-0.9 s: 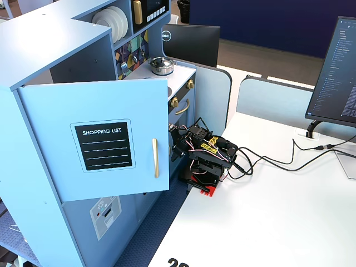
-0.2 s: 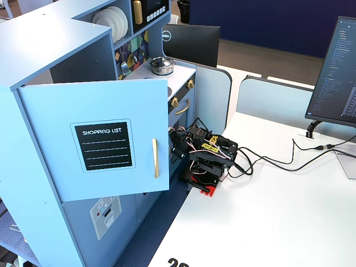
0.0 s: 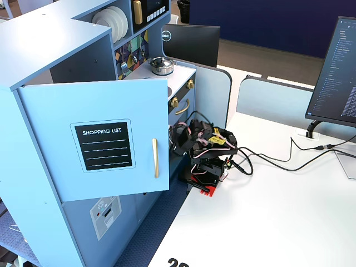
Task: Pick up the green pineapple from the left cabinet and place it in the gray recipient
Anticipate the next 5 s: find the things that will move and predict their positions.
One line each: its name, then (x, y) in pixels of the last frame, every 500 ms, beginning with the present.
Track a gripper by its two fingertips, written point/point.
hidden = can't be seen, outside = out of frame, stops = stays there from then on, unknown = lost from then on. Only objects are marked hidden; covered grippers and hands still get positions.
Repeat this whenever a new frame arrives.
black robot gripper: (166, 161)/(164, 159) (154, 155)/(152, 152) (141, 152)/(141, 145) (133, 152)/(134, 141) (126, 152)/(126, 140) (118, 152)/(119, 141) (111, 152)/(111, 142) (108, 152)/(108, 145) (128, 140)/(130, 133) (150, 112)/(153, 106) (154, 91)/(158, 85)

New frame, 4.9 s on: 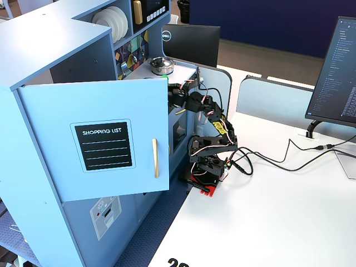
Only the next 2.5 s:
black robot gripper: (156, 90)/(160, 85) (146, 93)/(150, 85) (135, 95)/(140, 86) (125, 97)/(131, 86) (155, 125)/(156, 119) (167, 155)/(166, 153)

